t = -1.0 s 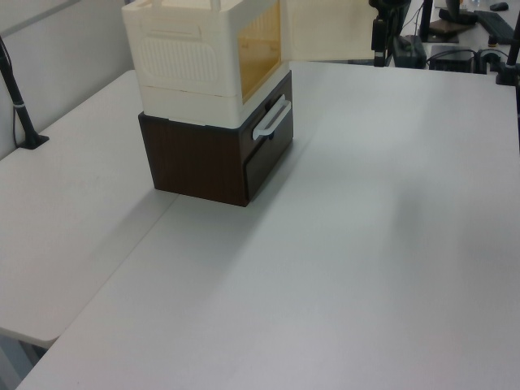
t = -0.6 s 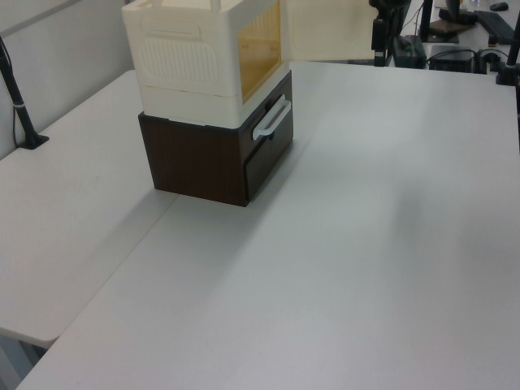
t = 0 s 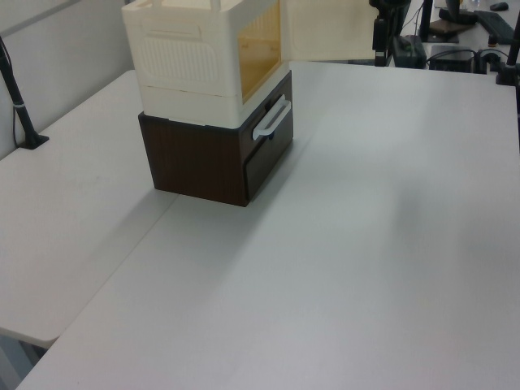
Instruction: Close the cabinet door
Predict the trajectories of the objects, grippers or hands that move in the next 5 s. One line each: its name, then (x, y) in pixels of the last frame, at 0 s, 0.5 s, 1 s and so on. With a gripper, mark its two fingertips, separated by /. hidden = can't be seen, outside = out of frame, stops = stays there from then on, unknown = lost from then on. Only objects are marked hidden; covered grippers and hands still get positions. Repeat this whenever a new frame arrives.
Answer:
cream cabinet door with orange handle: (338, 26) (338, 26) (338, 26) (338, 26) (338, 26) (338, 26) (328, 40) (286, 51) (266, 51) (261, 50) (261, 50)
gripper: (388, 49)/(381, 66) (386, 60)/(384, 65) (385, 32)/(385, 33) outside outside outside (347, 13)/(347, 13) (319, 19)/(319, 19) (284, 25)/(284, 25) (269, 28)/(269, 28) (272, 33)/(272, 34)

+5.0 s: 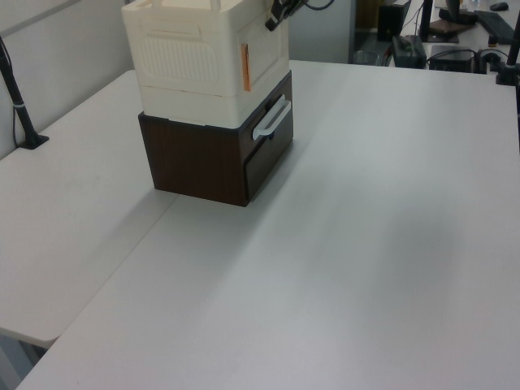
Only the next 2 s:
gripper: (271, 30)/(271, 30) (311, 63)/(311, 63) (363, 61)/(363, 62) (386, 59)/(384, 64) (392, 48)/(382, 64)

